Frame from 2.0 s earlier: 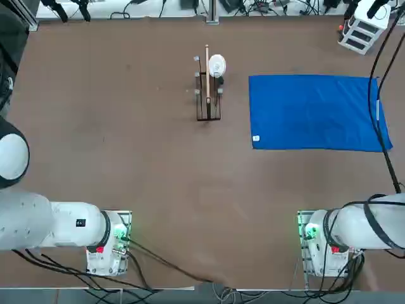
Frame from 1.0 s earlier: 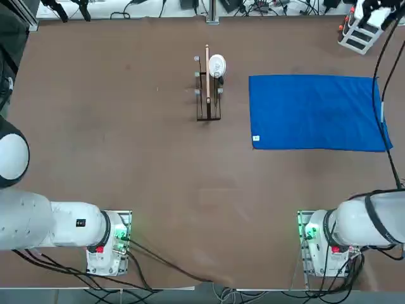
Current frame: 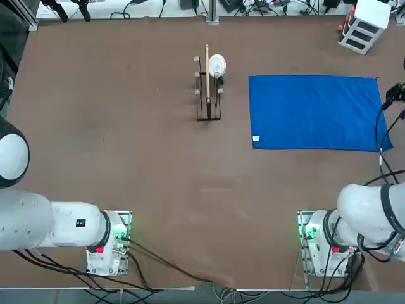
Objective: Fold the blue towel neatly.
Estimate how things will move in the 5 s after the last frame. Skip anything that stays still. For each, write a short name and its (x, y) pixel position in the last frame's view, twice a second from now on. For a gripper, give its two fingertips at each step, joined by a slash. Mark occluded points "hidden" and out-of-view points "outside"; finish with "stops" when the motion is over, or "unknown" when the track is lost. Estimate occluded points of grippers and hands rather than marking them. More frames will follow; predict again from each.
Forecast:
blue towel: (318, 113) (318, 113) (318, 113) (318, 113) (318, 113) (318, 113) (318, 113) (318, 113) (313, 112) (305, 111) (299, 112)
right gripper: (383, 108)/(402, 118) (387, 129)/(404, 138) (387, 138)/(403, 147) (385, 141)/(400, 151) (385, 143)/(396, 151) (386, 146)/(392, 150) (387, 141)/(391, 144) (389, 134)/(392, 136) (370, 114)/(373, 116) (345, 105)/(347, 106) (321, 107)/(324, 108)

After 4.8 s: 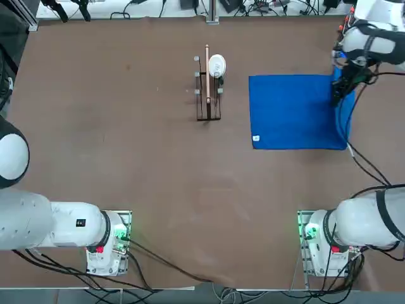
blue towel: (302, 111) (296, 112) (291, 112) (288, 112) (286, 112) (285, 112) stops
right gripper: (332, 106)/(334, 107) (311, 108)/(314, 109) (292, 112)/(295, 112) (279, 118)/(281, 119) (268, 125)/(271, 126) (261, 130)/(264, 130) (255, 134)/(258, 134) (251, 140)/(253, 139) (249, 144)/(252, 143) (245, 142)/(252, 136) (241, 122)/(255, 111)

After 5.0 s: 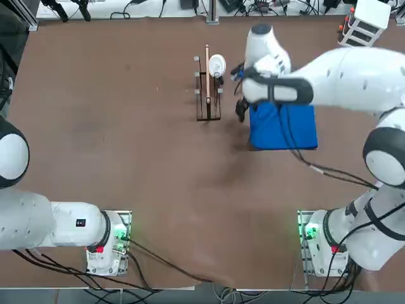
right gripper: (241, 122)/(255, 111) (251, 91)/(266, 90) (259, 87)/(273, 89) (262, 85)/(274, 89) (265, 84)/(276, 89) (266, 85)/(277, 91) (266, 86)/(276, 92) (267, 87)/(276, 92) (267, 86)/(275, 91) (268, 87)/(274, 90) (270, 87)/(273, 89)

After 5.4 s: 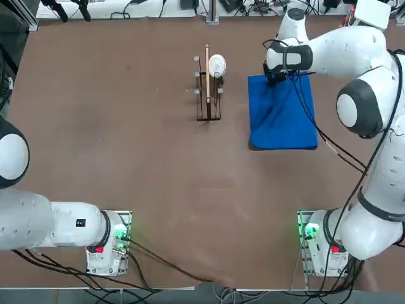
right gripper: (270, 85)/(273, 87) (262, 75)/(265, 77) (252, 74)/(254, 75) (246, 77)/(249, 78) (243, 61)/(253, 66) (247, 47)/(262, 51) (272, 34)/(290, 34) (302, 25)/(320, 21) (321, 17)/(342, 11) (339, 9)/(361, 7) (347, 8)/(371, 6)

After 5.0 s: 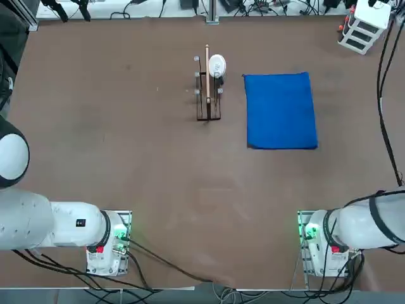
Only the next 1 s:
right gripper: (347, 8)/(371, 6) (351, 12)/(374, 12) (351, 14)/(374, 14)

